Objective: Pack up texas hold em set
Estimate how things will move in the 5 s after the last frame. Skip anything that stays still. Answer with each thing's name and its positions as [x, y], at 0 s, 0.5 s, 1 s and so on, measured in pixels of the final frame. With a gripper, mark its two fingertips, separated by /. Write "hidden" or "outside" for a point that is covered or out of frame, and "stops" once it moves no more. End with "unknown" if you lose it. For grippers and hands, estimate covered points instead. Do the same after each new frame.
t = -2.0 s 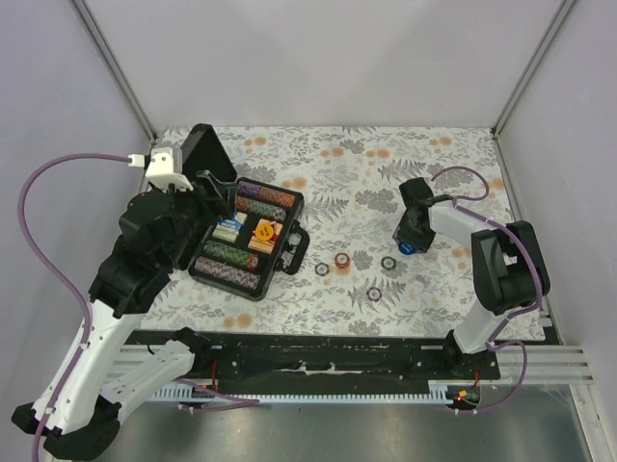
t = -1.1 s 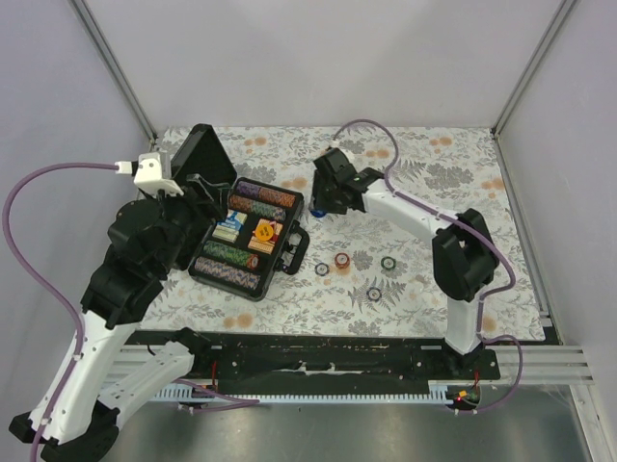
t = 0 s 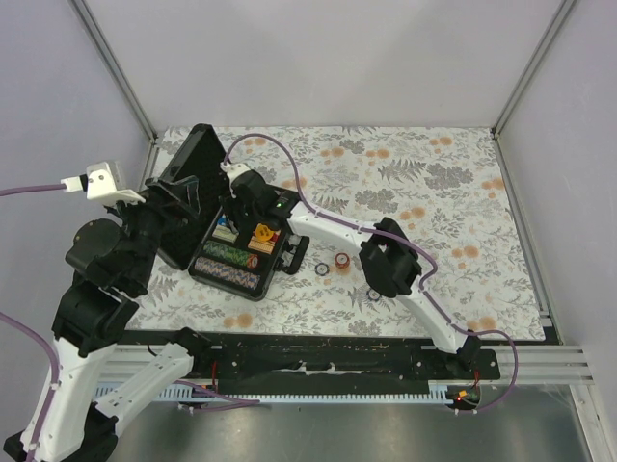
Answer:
robot's left gripper: [166, 183]/[195, 175] [166, 183]/[195, 175] [166, 183]/[195, 175] [169, 179]/[199, 173] [191, 180]/[226, 176] [235, 200]/[267, 203] [264, 223]/[294, 230] [278, 237]/[306, 247] [275, 228]/[304, 237] [272, 222]/[302, 230] [270, 216]/[300, 223]
robot's right gripper: [228, 224]/[242, 217] [222, 226]/[236, 217] [216, 226]/[235, 213] [223, 220]/[246, 207] [310, 204]/[338, 200] [351, 252]/[380, 245] [367, 278]/[395, 273] [372, 291]/[399, 288] [347, 255]/[372, 251] [332, 255]/[353, 249] [333, 261]/[350, 255]

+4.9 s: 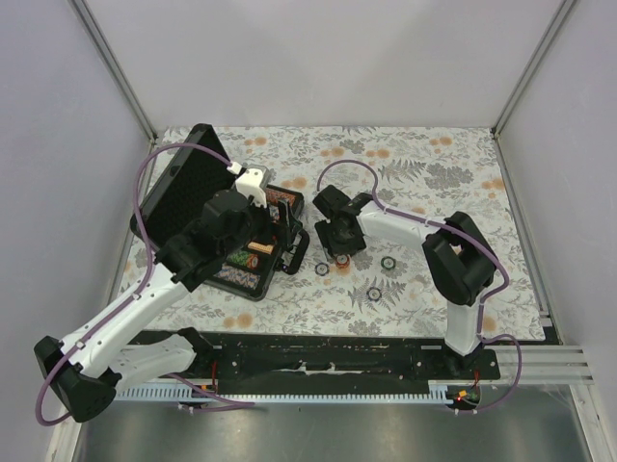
red poker chip: [341, 259] [341, 259] [342, 259] [344, 243] [340, 208] [333, 200] [329, 202] [327, 203] [325, 203] [308, 214] hidden
robot's left gripper: [270, 216]/[300, 223] [269, 215]/[299, 222] [268, 214]/[299, 222] [268, 215]/[299, 222] [288, 225]/[314, 231] [312, 207]/[333, 210] [317, 202]/[328, 200] [321, 203]/[323, 202] [322, 203]/[322, 203] [301, 219]/[301, 219] [272, 242]/[272, 242]
robot's right gripper: [332, 260]/[350, 254] [336, 265]/[352, 259] [338, 264]/[351, 259] [339, 246]/[352, 244] [334, 205]/[348, 208] [322, 197]/[336, 204] [315, 200]/[327, 208] [315, 201]/[327, 211] [311, 199]/[332, 217] [345, 192]/[368, 210] [358, 211]/[384, 225]

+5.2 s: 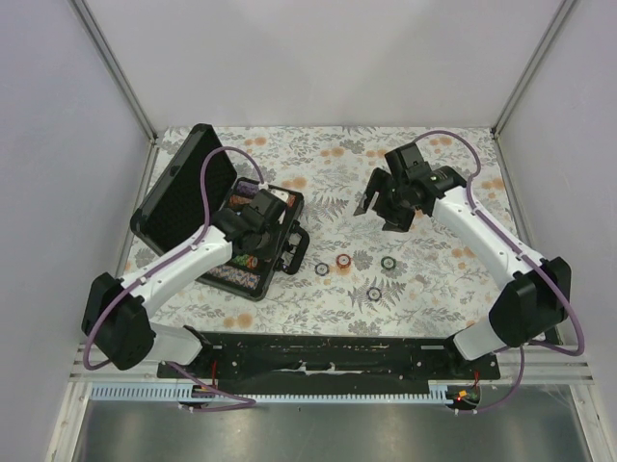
red poker chip: [343, 261] [343, 261] [343, 261] [343, 261] [343, 261] [343, 261] [343, 261] [343, 261] [344, 261] [345, 259] [342, 247]
robot's left gripper: [268, 253]/[268, 253] [260, 261]/[260, 261] [255, 260]/[255, 260] [249, 258]/[256, 260] [245, 255]/[253, 257] [245, 250]/[255, 253] [252, 231]/[266, 234] [257, 232]/[271, 234] [256, 233]/[273, 235] [256, 233]/[273, 235] [264, 237]/[284, 240]
robot's right gripper: [357, 213]/[383, 226] [354, 217]/[380, 230] [351, 221]/[377, 234] [349, 221]/[374, 233] [348, 223]/[373, 235] [345, 234]/[371, 242] [328, 263]/[355, 259] [332, 259]/[354, 255] [337, 263]/[354, 261] [340, 263]/[354, 262] [334, 248]/[348, 248]

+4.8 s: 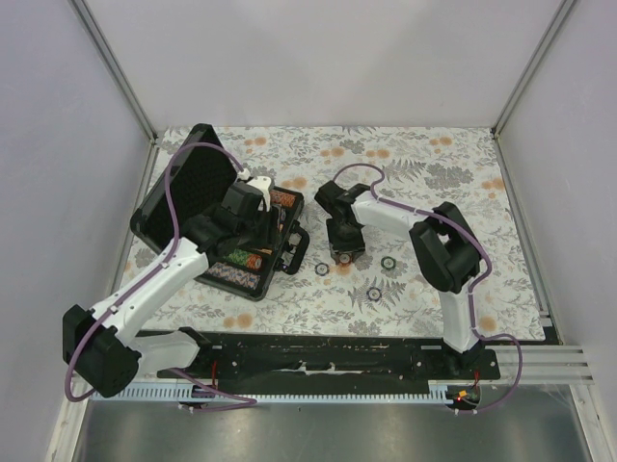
red poker chip: [344, 258] [337, 223] [336, 212] [332, 214] [329, 216] [326, 214] [324, 216] [300, 233] [266, 258] [255, 262] [253, 263]
robot's left gripper: [260, 235]/[280, 238] [279, 236]/[300, 240] [312, 223]/[331, 224] [319, 211]/[334, 209] [323, 214]/[329, 213] [325, 215]/[328, 214] [326, 218]/[326, 218] [300, 230]/[300, 230] [267, 258]/[267, 258] [258, 263]/[258, 263] [252, 260]/[257, 261]
robot's right gripper: [339, 261]/[353, 259] [331, 223]/[345, 224] [329, 211]/[342, 216] [321, 212]/[334, 220] [320, 213]/[332, 222] [318, 210]/[330, 219] [316, 205]/[339, 220] [351, 202]/[381, 214] [366, 230]/[395, 239] stops

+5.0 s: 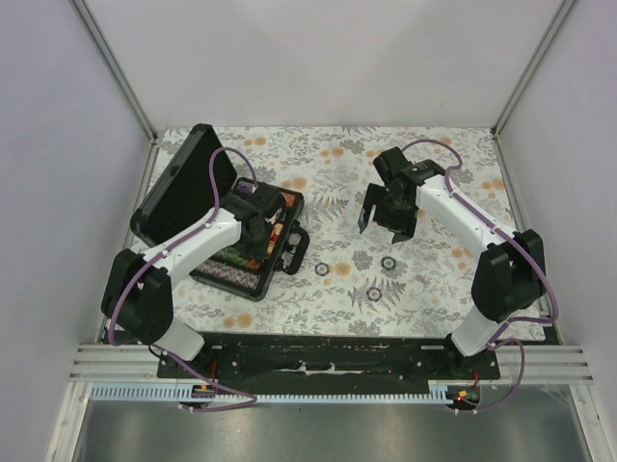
green poker chip: [388, 263] [388, 263] [388, 263] [388, 263] [388, 263] [388, 263] [388, 263] [381, 251] [365, 223] [351, 212] [345, 209]
robot's left gripper: [252, 259]/[257, 261] [248, 259]/[257, 261] [248, 258]/[261, 261] [246, 235]/[271, 239] [257, 219]/[286, 223] [260, 220]/[288, 223] [262, 220]/[290, 223] [276, 228]/[301, 229] [303, 223]/[325, 224] [326, 220]/[345, 219] [339, 214]/[348, 212]
robot's right gripper: [363, 231]/[392, 240] [362, 231]/[390, 240] [361, 231]/[390, 240] [378, 250]/[406, 258] [376, 258]/[400, 266] [378, 260]/[398, 268] [384, 263]/[396, 268] [378, 258]/[390, 263] [357, 215]/[368, 224] [345, 206]/[354, 217] [338, 204]/[346, 216]

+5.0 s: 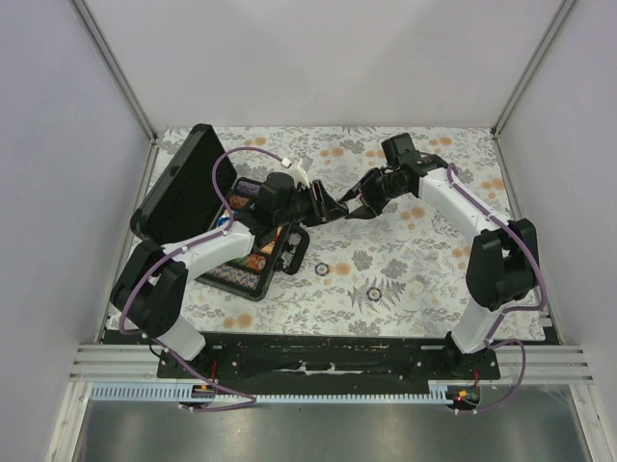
green poker chip: [344, 209] [342, 210] [320, 212] [281, 216] hidden [246, 257] stops
robot's left gripper: [339, 214]/[347, 212] [340, 214]/[340, 214] [330, 220]/[330, 220] [268, 236]/[268, 236] [245, 251]/[245, 251] [246, 258]/[246, 258] stops
robot's right gripper: [338, 204]/[346, 216] [337, 206]/[345, 217] [335, 206]/[355, 227] [350, 206]/[371, 225] [352, 216]/[374, 234] [354, 220]/[375, 238] [355, 220]/[376, 237] [356, 219]/[378, 237] [358, 219]/[379, 237] stops

